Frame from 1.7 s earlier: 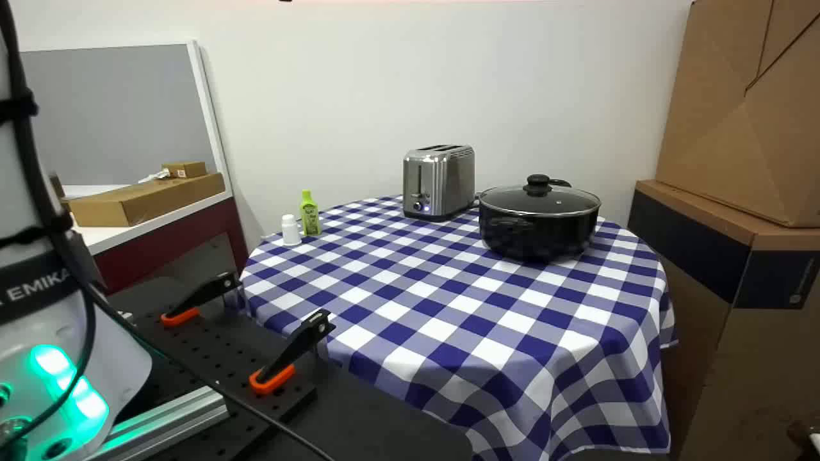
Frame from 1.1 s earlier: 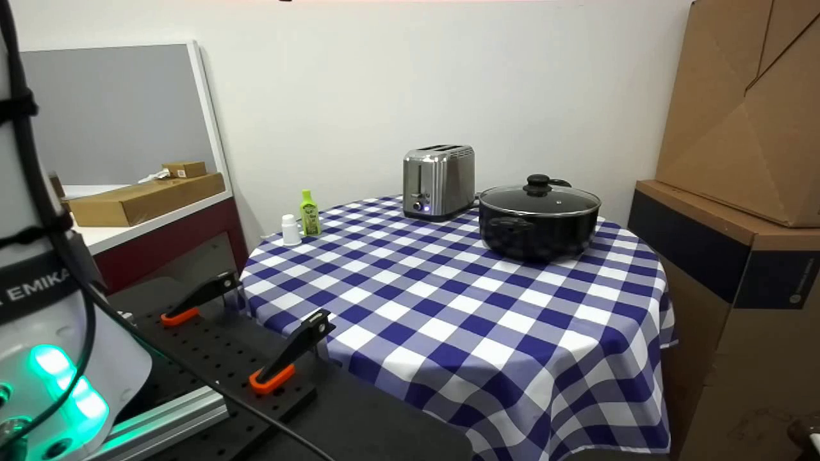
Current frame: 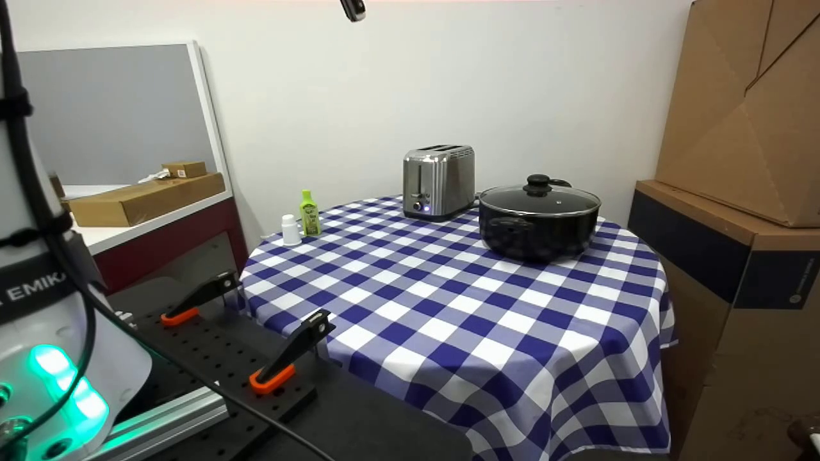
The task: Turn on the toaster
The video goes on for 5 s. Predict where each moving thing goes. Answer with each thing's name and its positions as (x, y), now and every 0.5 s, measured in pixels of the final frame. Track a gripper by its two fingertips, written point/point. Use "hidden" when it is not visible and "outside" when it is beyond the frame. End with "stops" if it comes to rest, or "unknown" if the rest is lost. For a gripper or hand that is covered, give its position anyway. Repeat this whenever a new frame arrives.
gripper: (362, 20)/(362, 20) (392, 55)/(391, 55) (419, 109)/(419, 110) (432, 151)/(431, 151) (430, 168)/(430, 168) (420, 187)/(419, 187) (421, 205)/(421, 205) (424, 213)/(424, 213) stops

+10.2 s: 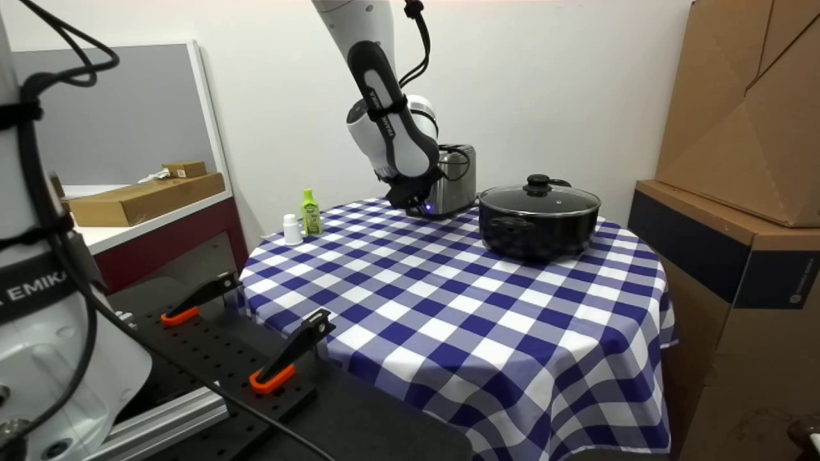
gripper: (423, 211)/(423, 212) (423, 214)/(422, 214) (424, 212)/(424, 212) (425, 210)/(425, 210) (425, 210)/(425, 211) (425, 209)/(425, 210) (428, 209)/(428, 209) (426, 209)/(425, 210) (429, 219)/(428, 219) (416, 176)/(416, 176) (381, 131)/(381, 131)

